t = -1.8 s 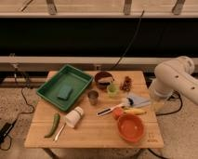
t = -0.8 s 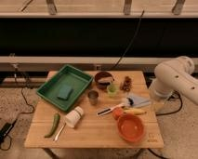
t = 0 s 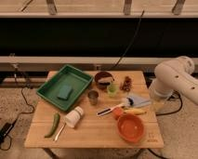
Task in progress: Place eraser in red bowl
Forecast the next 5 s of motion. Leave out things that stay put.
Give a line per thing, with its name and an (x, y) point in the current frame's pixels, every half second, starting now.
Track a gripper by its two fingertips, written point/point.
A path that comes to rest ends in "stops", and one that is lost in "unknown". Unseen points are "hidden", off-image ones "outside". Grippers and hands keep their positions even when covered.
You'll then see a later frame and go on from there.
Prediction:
robot's right gripper: (152, 113)/(147, 95) (151, 113)/(147, 95) (143, 103)/(144, 87) (137, 97)/(143, 86) (130, 89)/(138, 80) (121, 81)/(129, 73) (115, 78)/(123, 71) (109, 77)/(116, 70) (105, 80)/(111, 72) (103, 83)/(109, 75) (102, 84)/(109, 77)

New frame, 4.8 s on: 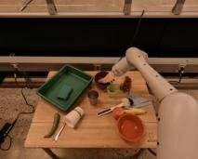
whiteboard eraser: (105, 81) (105, 82) (105, 82) (106, 82) (112, 83) (122, 87) (129, 92) (132, 94) (124, 95) (117, 102) (117, 110)
dark maroon bowl: (104, 80) (104, 80) (104, 80) (105, 81) (106, 82) (110, 82) (112, 82) stops
light green cup: (112, 90) (112, 90) (112, 90) (113, 90) (116, 91) (121, 91) (123, 92) stops
robot's right gripper: (103, 84)/(109, 76) (103, 85)/(109, 78) (104, 84)/(108, 80) (107, 82)/(108, 82) (115, 80)/(116, 79) (128, 83)/(129, 83) (135, 92)/(136, 91) (139, 91)/(140, 91) (129, 95)/(129, 94) (120, 101)/(121, 100) (120, 109)/(121, 107)

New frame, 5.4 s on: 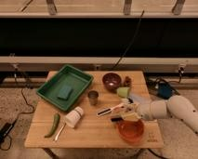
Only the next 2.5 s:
whiteboard eraser: (119, 115) (121, 116) (122, 118) (123, 121) (122, 122) (125, 127)
robot's right gripper: (123, 114)/(123, 112) (128, 116)/(129, 115) (132, 119)/(133, 118) (127, 128)/(130, 116) (126, 132)/(130, 114) (125, 132)/(130, 114)

